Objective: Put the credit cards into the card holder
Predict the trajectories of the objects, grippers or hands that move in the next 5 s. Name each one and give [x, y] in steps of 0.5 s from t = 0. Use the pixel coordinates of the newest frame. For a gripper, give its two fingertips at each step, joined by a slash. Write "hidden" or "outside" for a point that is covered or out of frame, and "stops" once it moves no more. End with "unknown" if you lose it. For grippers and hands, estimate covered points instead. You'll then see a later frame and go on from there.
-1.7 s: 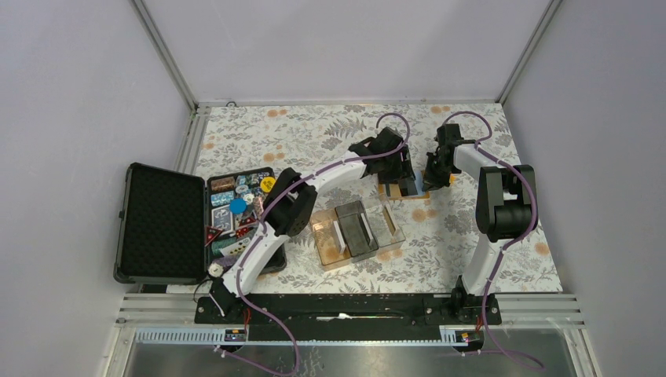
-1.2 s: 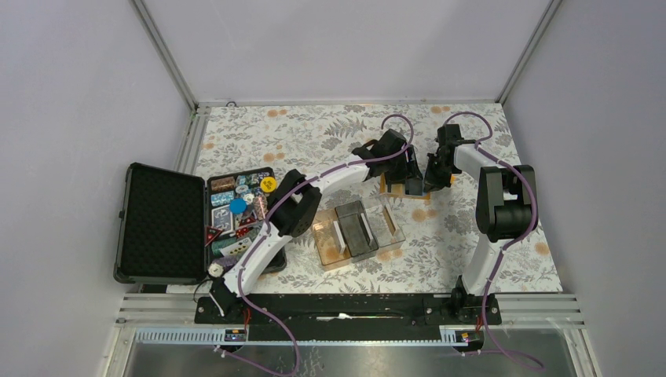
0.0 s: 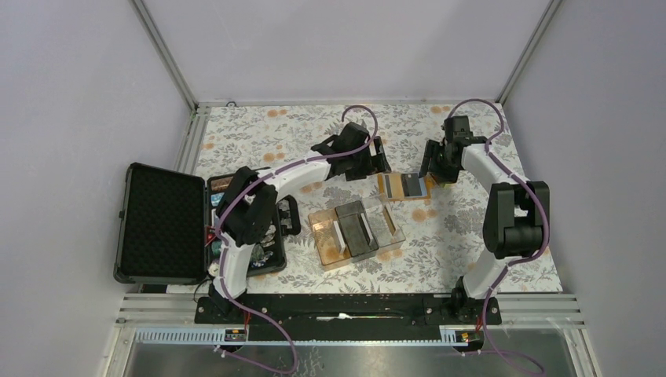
orange card holder: [404, 186] [400, 186] [399, 186] [398, 186] [400, 185] [399, 182] [395, 179] [393, 177] stops
robot's left gripper: [367, 176]/[390, 170] [371, 187]/[394, 180] [373, 188]/[395, 181] [370, 191]/[393, 184] [376, 190]/[396, 182] [375, 186]/[386, 182] [370, 176]/[377, 173] [382, 174]/[387, 173] [390, 179]/[399, 177] [397, 166]/[408, 164] [382, 159]/[398, 157]
robot's right gripper: [420, 176]/[437, 181] [419, 182]/[434, 187] [423, 186]/[427, 187] [423, 188]/[426, 189] [423, 188]/[425, 189] [419, 189]/[421, 190] [411, 190]/[414, 190] [401, 188]/[404, 189] [400, 187]/[403, 188] [406, 179]/[421, 185] [399, 170]/[415, 177]

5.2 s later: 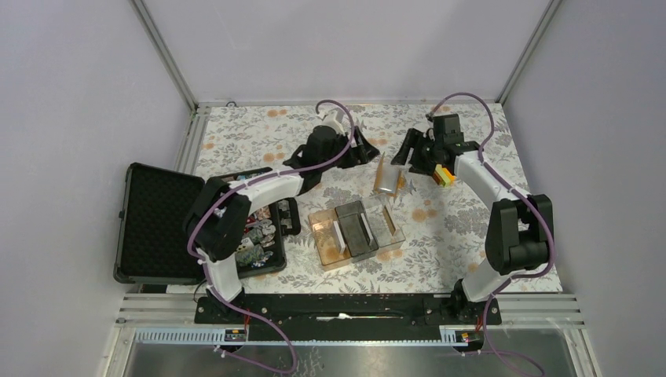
orange card holder: [388, 178] [389, 178] [385, 169] [378, 150] [370, 143] [362, 152] [353, 171] [349, 190] [348, 201] [334, 195] [317, 190]
robot's left gripper: [360, 155]/[378, 151] [340, 167]/[360, 161] [344, 175]/[362, 169] [346, 159]/[363, 154] [352, 158]/[363, 155] [358, 160]/[359, 159] [344, 184]/[346, 184] [341, 201]/[342, 201] [341, 205]/[346, 211] [343, 207]/[345, 208] [313, 197]/[316, 198]
robot's right gripper: [392, 162]/[409, 169] [376, 169]/[387, 173] [379, 177]/[379, 177] [374, 147]/[374, 147] [365, 148]/[365, 148] [362, 152]/[364, 152] [368, 150]/[378, 145] [353, 176]/[358, 169] [351, 181]/[351, 181] [352, 180]/[359, 175] [349, 192]/[358, 191]

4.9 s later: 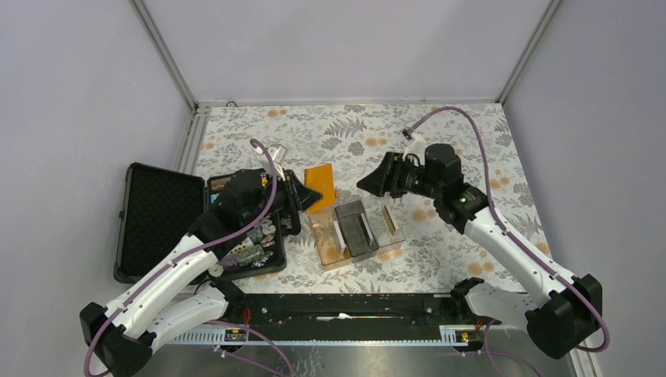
orange card holder: [319, 187] [308, 196] [305, 195] [304, 195] [307, 196] [313, 198] [319, 200] [322, 201] stops
robot's left gripper: [318, 194]/[321, 194] [305, 201]/[308, 202] [302, 199]/[306, 200] [302, 199]/[305, 200] [301, 199]/[304, 200] [310, 204]/[313, 206] [316, 206]/[319, 207] [318, 207]/[321, 209] stops
robot's right gripper: [357, 183]/[368, 183] [326, 205]/[333, 204] [314, 202]/[320, 201] [322, 200]/[322, 200] [323, 200]/[323, 200] [324, 204]/[324, 204] [325, 202]/[325, 202] [328, 203]/[328, 203] stops

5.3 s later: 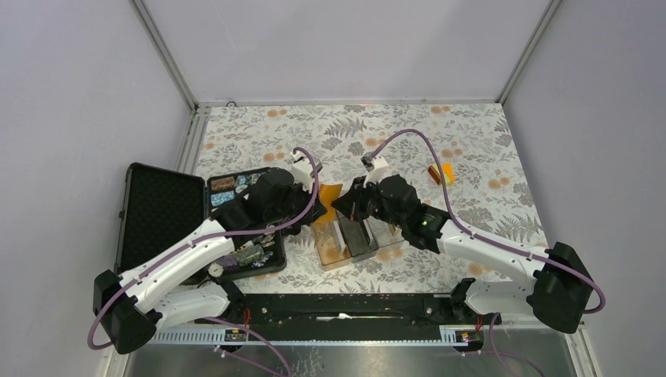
orange card holder: [327, 203] [326, 205] [325, 206] [325, 207] [323, 208] [319, 210] [318, 211] [323, 214] [330, 220] [349, 210] [393, 169]
robot's left gripper: [323, 209]/[326, 210] [322, 210]/[325, 212] [320, 211]/[323, 213] [320, 212]/[323, 214] [320, 213]/[323, 214] [317, 215]/[320, 216] [314, 218]/[317, 219] [312, 215]/[315, 216] [329, 225]/[330, 227] [327, 221]/[338, 234] [285, 191]/[313, 199]
robot's right gripper: [332, 202]/[332, 202] [331, 203]/[331, 203] [329, 205]/[329, 205] [329, 206]/[329, 206] [328, 206]/[328, 206] [324, 208]/[324, 208] [319, 211]/[319, 211] [321, 185]/[342, 175] [340, 204]/[351, 191] [340, 207]/[340, 207] [401, 153]/[401, 153]

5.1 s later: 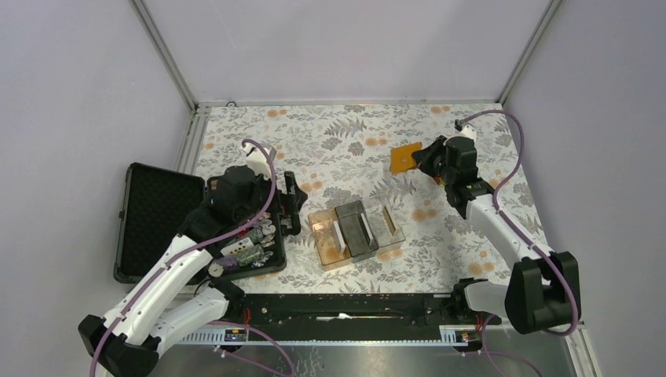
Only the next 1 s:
orange card holder: [406, 157] [410, 188] [410, 188]
robot's left gripper: [276, 189]/[305, 194] [244, 185]/[274, 179] [202, 192]/[235, 177]
robot's right gripper: [416, 154]/[416, 154] [415, 169]/[434, 181] [433, 158]/[460, 167]

